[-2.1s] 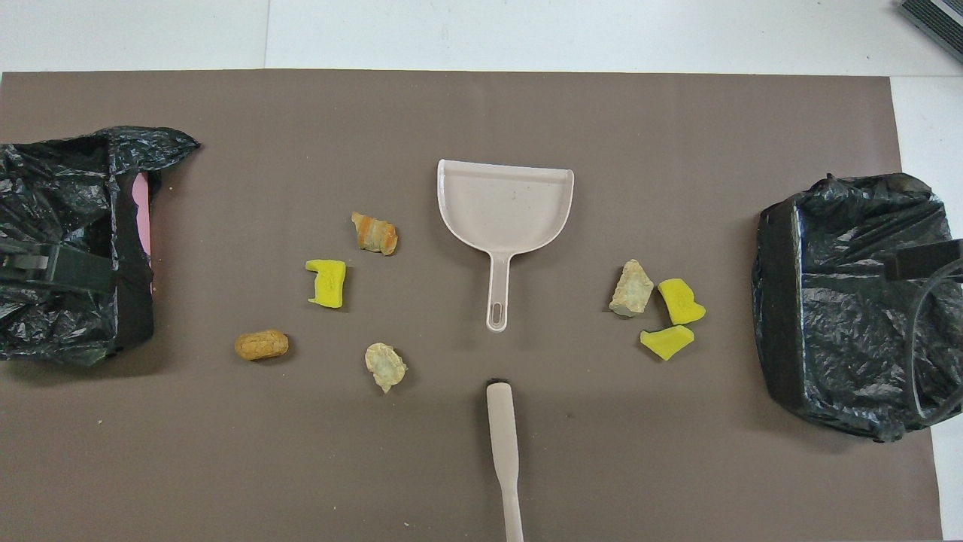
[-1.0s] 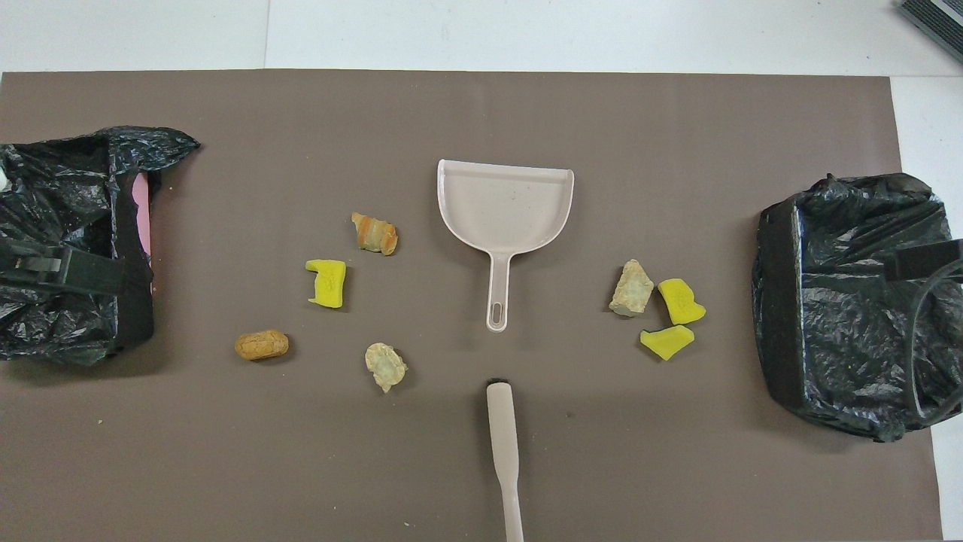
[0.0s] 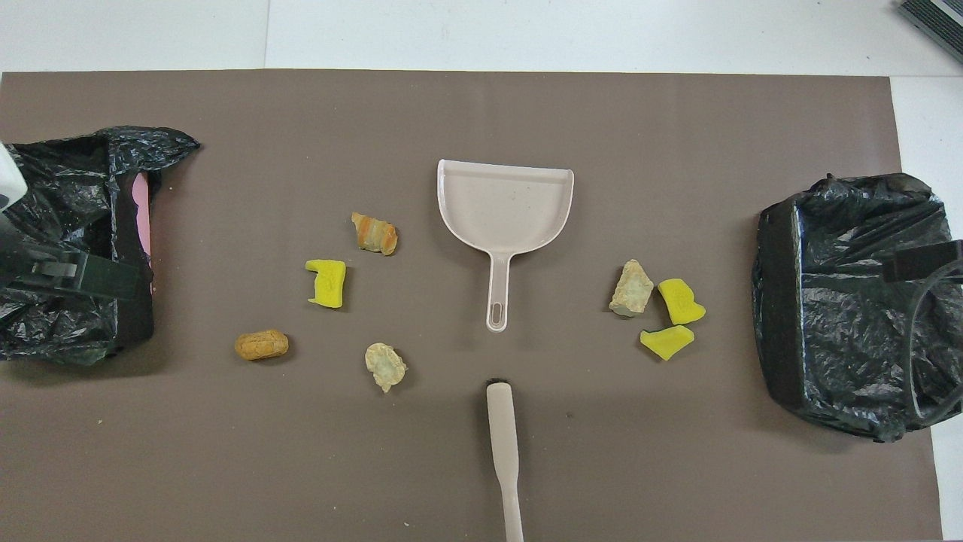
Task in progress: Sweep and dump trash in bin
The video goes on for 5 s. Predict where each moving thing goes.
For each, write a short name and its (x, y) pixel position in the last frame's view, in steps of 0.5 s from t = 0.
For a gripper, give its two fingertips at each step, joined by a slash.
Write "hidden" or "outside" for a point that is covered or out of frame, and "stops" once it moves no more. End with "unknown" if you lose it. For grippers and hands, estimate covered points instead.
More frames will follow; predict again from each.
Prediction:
beige hand brush: (507, 467) (507, 467) (507, 467) (507, 467) (507, 467) (507, 467) (507, 467) (507, 467) (508, 467) (510, 468) (487, 464)
robot's left gripper: (128, 286)/(32, 276) (163, 298)/(71, 284) (259, 323)/(172, 309) (359, 360)/(277, 348) (428, 395)/(351, 387) (477, 440)/(404, 434) (538, 503)/(474, 496) (536, 512)/(475, 507) (543, 523)/(485, 521) (525, 514)/(505, 514) (509, 507)/(493, 508)
robot's right gripper: outside/(891, 270) outside/(891, 270) outside/(892, 270) outside/(892, 273) outside/(893, 275) outside/(895, 277) (943, 308)/(861, 309) (921, 315)/(843, 316) stops

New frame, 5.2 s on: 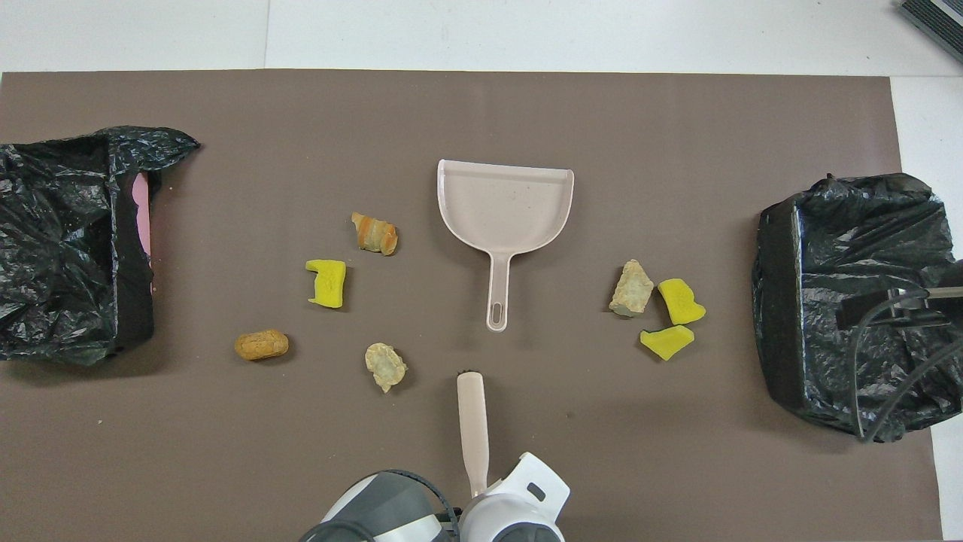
beige dustpan: (504, 224) (504, 224) (504, 224) (504, 224) (504, 224) (504, 224) (504, 224) (493, 219) (486, 211) (515, 215) (507, 252)
beige hand brush: (477, 462) (453, 446) (427, 430) (371, 409) (317, 388) (268, 398) (214, 415) (229, 416) (262, 409) (289, 389) (299, 373)
yellow and green sponge piece: (327, 283) (327, 283) (326, 283) (323, 277) (320, 272) (316, 268) (315, 265) (315, 265) (315, 265) (318, 262) (328, 252)
brown oval nugget: (262, 345) (262, 345) (262, 345) hidden hidden hidden (239, 346) (244, 341) (255, 335) (285, 315) (305, 298)
pale oval bread piece: (385, 366) (385, 366) (385, 366) hidden hidden hidden (293, 354) (295, 355) (295, 353) (316, 343) (331, 329)
robot's left gripper: (493, 509)/(476, 510) (431, 505)/(413, 510) (446, 473)/(428, 475) (395, 444)/(379, 447) (335, 416)/(319, 420) (281, 407)/(263, 413) (243, 435)/(225, 445) (245, 454)/(228, 465) (294, 431)/(279, 441) (319, 411)/(304, 420) (322, 395)/(307, 401)
robot's right gripper: (921, 318)/(843, 318) (907, 314)/(828, 313) (710, 272)/(643, 261) (634, 263)/(575, 246) (556, 267)/(500, 253) (538, 297)/(483, 287) (533, 302)/(480, 294) (515, 301)/(496, 298) (518, 285)/(500, 289) (619, 280)/(605, 294) (609, 278)/(602, 296)

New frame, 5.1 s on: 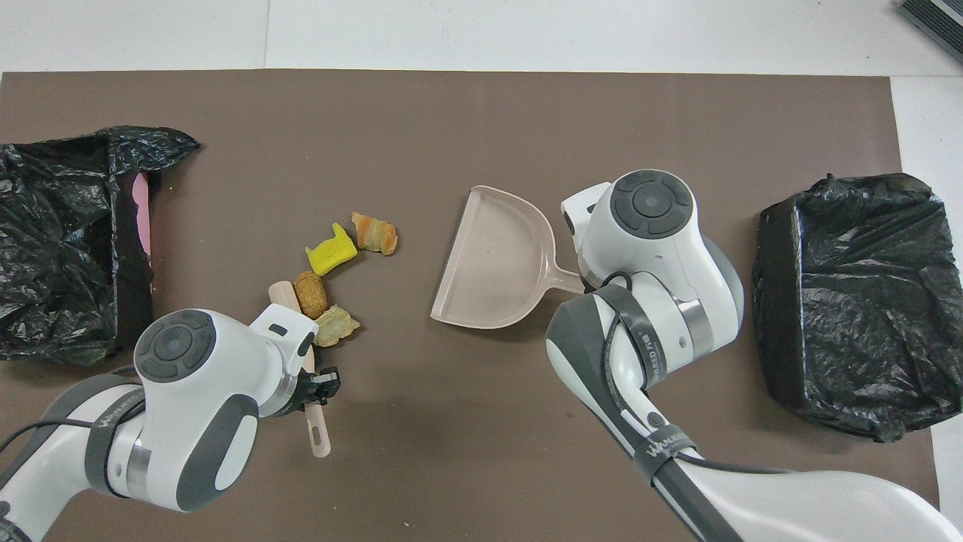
beige dustpan: (506, 262) (493, 274) (484, 280) stops
beige hand brush: (301, 369) (316, 373) (336, 379) (397, 385) (426, 314) (353, 270) (288, 244) (287, 261) (372, 304) (415, 316) (392, 320)
striped croissant piece: (375, 233) (376, 231) (378, 228) (378, 227) (378, 227) (378, 227) (378, 227) (378, 227) (442, 241) (478, 247) (480, 245)
yellow and green sponge piece: (331, 250) (339, 250) (349, 253) (351, 256) (351, 256) (351, 256) (351, 256) (353, 257) (422, 281) (463, 291) (447, 277)
brown oval nugget: (310, 294) (330, 296) (355, 301) (430, 302) (455, 286) (457, 284) (456, 283) (456, 283) (482, 292) (497, 298) (498, 298)
pale oval bread piece: (336, 325) (353, 329) (375, 335) (417, 334) hidden hidden (432, 309) (432, 309) (438, 313) (458, 321) (465, 325)
robot's left gripper: (322, 395)/(307, 401) (327, 395)/(312, 400) (351, 406)/(335, 410) (411, 420)/(395, 421) (450, 349)/(433, 351) (377, 294)/(361, 299) (278, 280)/(262, 278) (281, 294)/(267, 289) (360, 341)/(346, 334) (411, 362)/(397, 354) (389, 358)/(372, 353)
robot's right gripper: (595, 281)/(589, 300) (574, 288)/(569, 306) stops

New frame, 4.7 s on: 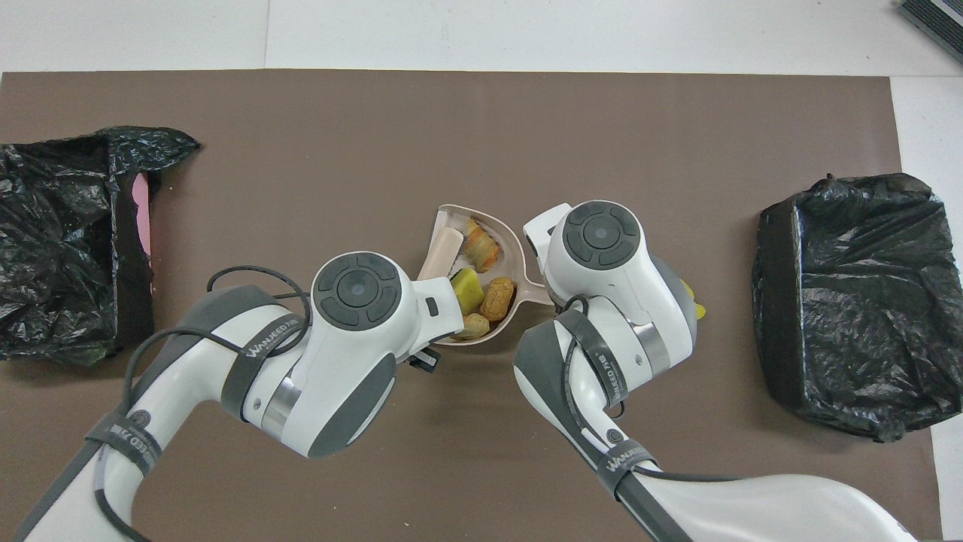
beige dustpan: (483, 279) (486, 275) (530, 257) (673, 245) (853, 277) (947, 317) (945, 340) (949, 344) (948, 350) (818, 266) (669, 209)
beige hand brush: (420, 313) (390, 340) (406, 407) (445, 470) (464, 486) (471, 481) (478, 478) stops
striped croissant piece: (480, 245) (483, 243) (526, 224) (663, 209) (844, 239) (924, 277) (875, 297) (865, 302) (867, 301) (867, 301) hidden
yellow and green sponge piece: (466, 289) (449, 275) (491, 257) (626, 242) (805, 270) (888, 299) (844, 302) (827, 297) (826, 295) hidden hidden
brown oval nugget: (498, 298) (501, 296) (545, 279) (688, 272) (866, 309) (936, 343) (880, 346) (867, 345) (868, 345) (868, 345) hidden
pale oval bread piece: (468, 325) (468, 323) (511, 307) (648, 295) (828, 327) (913, 365) (876, 381) (867, 386) (868, 387) (868, 387) hidden
robot's left gripper: (404, 351)/(389, 344) (385, 375)/(368, 371) (415, 442)/(397, 442) (460, 526)/(443, 527) (478, 532)/(461, 534) (486, 530)/(464, 533) (510, 492)/(453, 499) (482, 409)/(418, 409) (397, 336)/(323, 332) (275, 298)/(189, 287) (163, 285)/(67, 276)
robot's right gripper: (567, 291)/(563, 309) (567, 291)/(563, 309) (605, 272)/(600, 291) (770, 252)/(763, 273) outside outside outside outside outside outside/(960, 340) (733, 300)/(708, 310)

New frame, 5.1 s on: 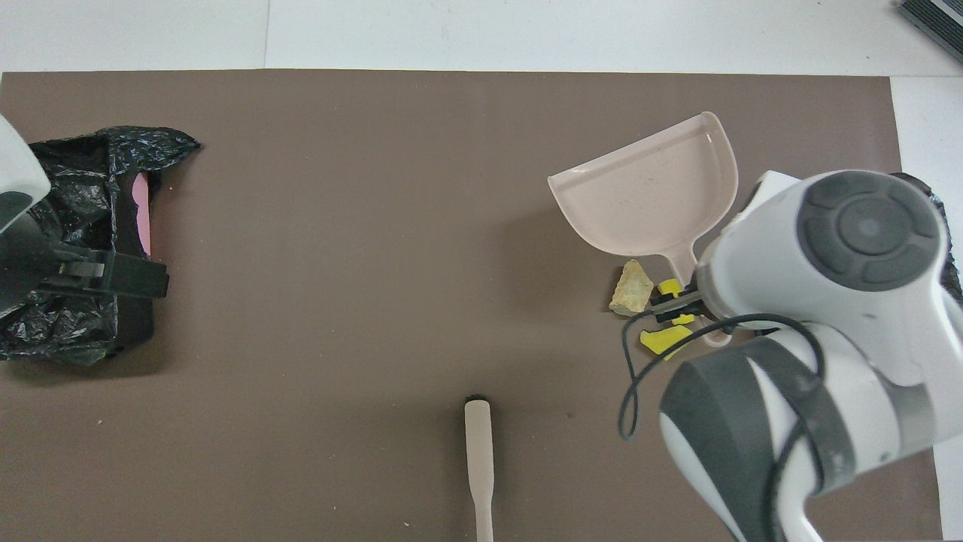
beige dustpan: (653, 203) (541, 200) (487, 204) (459, 210) stops
robot's left gripper: (157, 283)/(60, 275) (92, 280)/outside (69, 273)/outside (64, 277)/outside (66, 279)/outside (67, 263)/outside (137, 235)/(46, 216) (317, 252)/(246, 231) (429, 258)/(368, 245) (466, 255)/(408, 249) (485, 250)/(430, 250)
robot's right gripper: (709, 296)/(684, 304) (555, 269)/(533, 269) (475, 287)/(455, 287) (470, 280)/(450, 279) (482, 287)/(446, 286) (519, 341)/(453, 342) (526, 482)/(459, 484) (523, 522)/(463, 523) (512, 533)/(454, 533) (495, 533)/(473, 533) (503, 534)/(487, 535)

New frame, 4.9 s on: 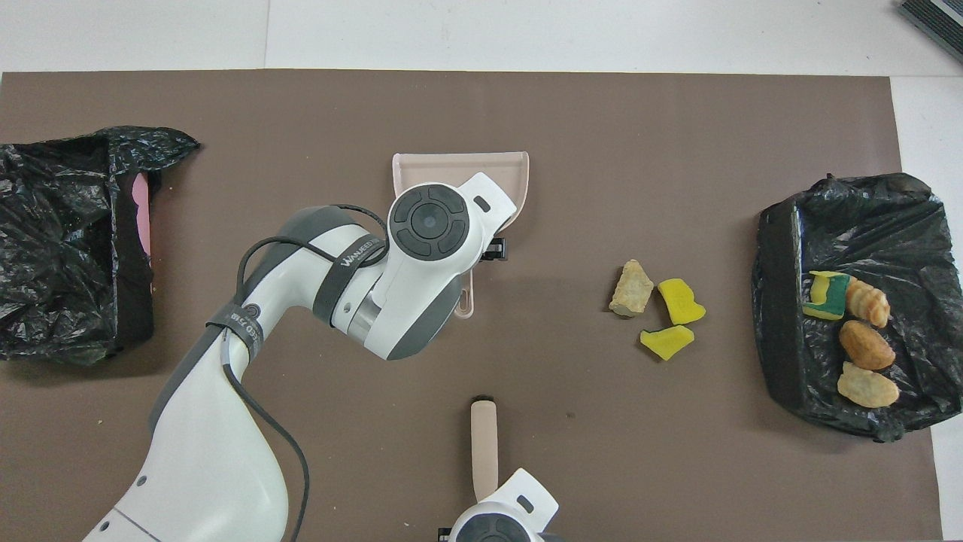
beige dustpan: (462, 215) (462, 215) (464, 215) (468, 223) (468, 247) (468, 290) (472, 316) (478, 324) (483, 330) stops
beige hand brush: (486, 477) (551, 460) (627, 415) (693, 376) (707, 351) (642, 361) (592, 369) (574, 372) (627, 373) (599, 390) (551, 400)
wedge-shaped bread piece: (632, 289) (632, 289) (632, 289) (632, 289) (630, 289) (582, 286) (545, 277) (525, 270) (540, 285) stops
yellow notched sponge piece: (680, 301) (680, 301) (680, 301) (679, 302) (673, 303) (610, 312) (553, 313) (497, 296) (490, 298) stops
yellow angular sponge piece: (667, 342) (667, 342) (667, 342) (667, 342) (665, 342) (603, 351) (561, 366) (557, 366) (549, 362) (547, 362) hidden
robot's left gripper: (486, 250)/(430, 249) (485, 258)/(440, 257) (481, 266)/(454, 265) (462, 268)/(443, 265) (416, 298)/(401, 284) (409, 324)/(400, 306) (405, 348)/(399, 329) (408, 360)/(403, 341) stops
robot's right gripper: (497, 534)/(482, 534) (567, 513)/(550, 514) (640, 461)/(622, 461) (723, 418)/(705, 417) (720, 381)/(704, 383) (656, 393)/(641, 396) (603, 403)/(589, 405) (538, 412)/(525, 412) (655, 416)/(639, 419) (622, 433)/(607, 437) (551, 446)/(537, 447)

